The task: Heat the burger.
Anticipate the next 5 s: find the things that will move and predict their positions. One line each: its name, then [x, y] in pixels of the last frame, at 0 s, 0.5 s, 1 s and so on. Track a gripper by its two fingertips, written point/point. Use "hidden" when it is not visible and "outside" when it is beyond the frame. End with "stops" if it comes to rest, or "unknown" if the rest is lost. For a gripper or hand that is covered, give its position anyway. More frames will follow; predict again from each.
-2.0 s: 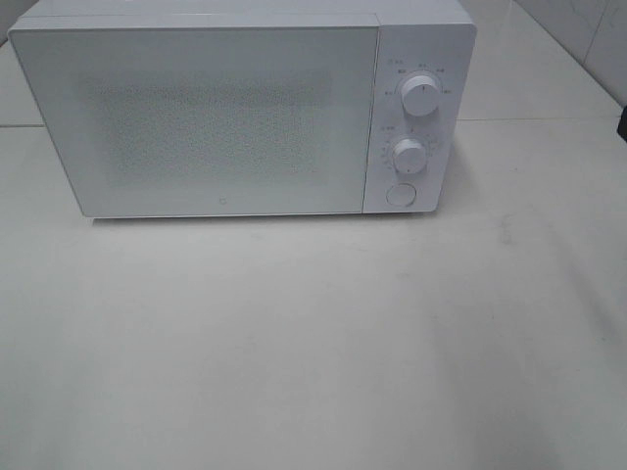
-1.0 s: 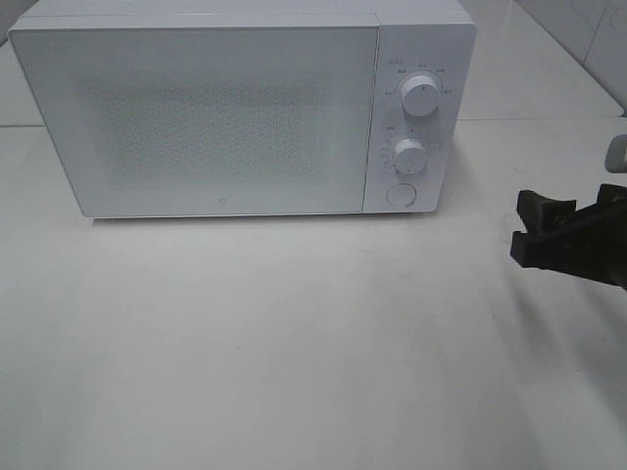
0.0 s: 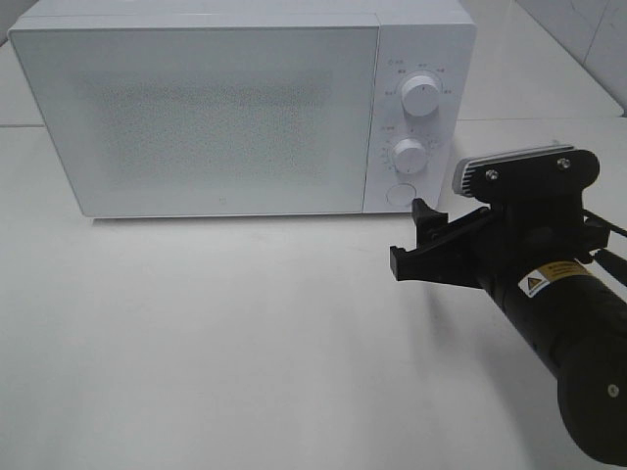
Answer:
right gripper: [415, 202]/[421, 203] [423, 201]/[427, 205] [431, 201]/[433, 207] [439, 201]/[439, 209] [450, 213]/[450, 221] [422, 222]/[422, 230] [405, 209]/[405, 216] [395, 198]/[395, 204] [395, 193]/[395, 199] stops

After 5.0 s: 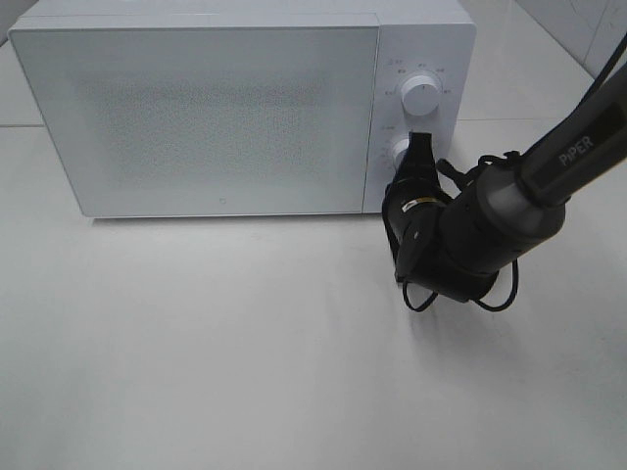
white microwave door: [206, 120] [198, 141] [166, 187] [140, 208] stops
right gripper: [398, 190]/[398, 196] [397, 188]/[397, 194] [396, 188]/[396, 194] [396, 188]/[396, 194] [395, 189]/[395, 195] [387, 198]/[388, 204] [366, 224]/[369, 230] [361, 266]/[365, 276] [390, 278]/[403, 285] [402, 233]/[446, 238] [385, 209]/[425, 229]

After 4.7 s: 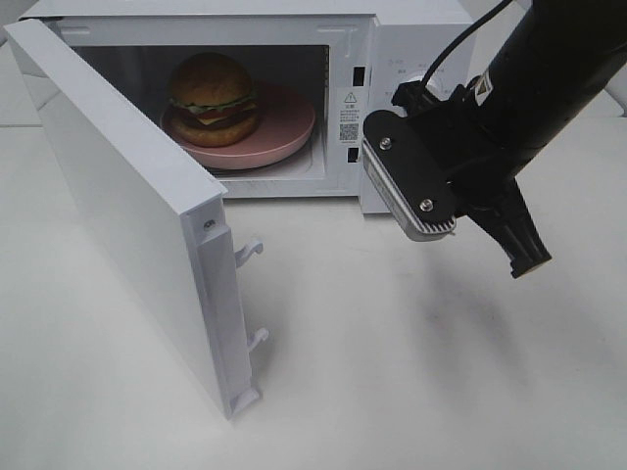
right gripper: [411, 220]/[456, 227] [372, 203]/[409, 230] [333, 182]/[367, 223] [298, 165]/[328, 207] [272, 157]/[299, 197] [255, 151]/[276, 192] [243, 146]/[257, 188] [236, 143]/[243, 183] [235, 143]/[238, 175] [237, 149]/[239, 164] [237, 151]/[238, 161]

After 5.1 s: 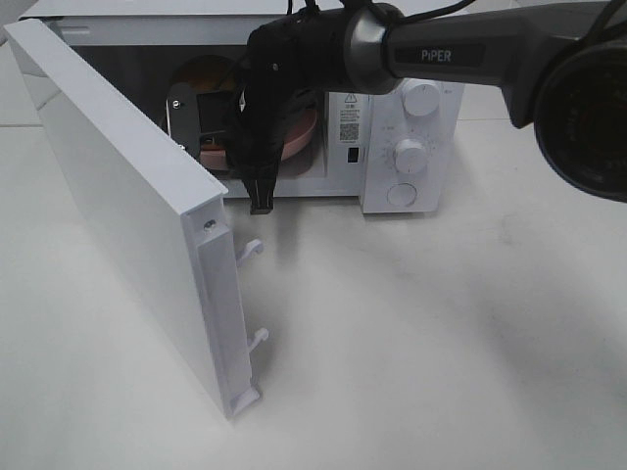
pink plate: [239, 126] [236, 126] [234, 139] [232, 144] [248, 159] [290, 178] [327, 194] [364, 210] [437, 209] [522, 204] [625, 200]
burger: [213, 101] [208, 99] [203, 116] [200, 121] [215, 135] [256, 154] [294, 164] [333, 173] [401, 167] [488, 155] [596, 149]
right gripper: [237, 152]/[238, 161] [251, 151]/[253, 160] [268, 162]/[269, 170] [279, 166]/[281, 175] [302, 182]/[304, 192] [347, 207]/[348, 217] [379, 238]/[384, 255] [411, 270]/[419, 293] [482, 274]/[490, 299] [558, 266]/[559, 294] [625, 260]/[625, 286]

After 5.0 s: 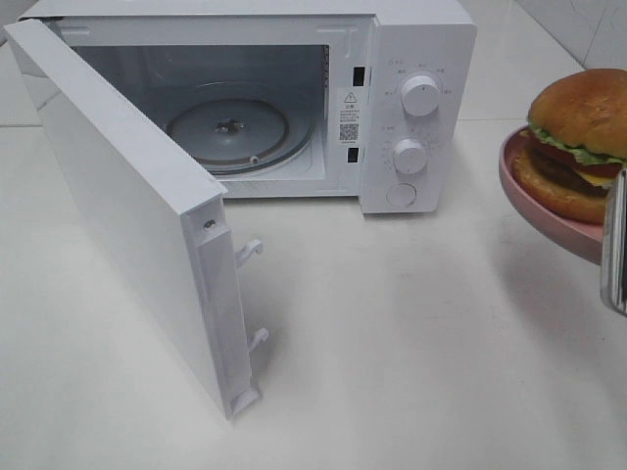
pink plate: [625, 200] [625, 220] hidden hidden hidden hidden [625, 343] stops
burger: [596, 149] [625, 176] hidden hidden hidden hidden hidden hidden hidden hidden hidden
right gripper: [625, 260]/[625, 286] outside outside [625, 362]/[625, 380] [624, 364]/[617, 384] [621, 366]/[606, 387] [624, 351]/[593, 376] [617, 345]/[600, 377] outside outside outside

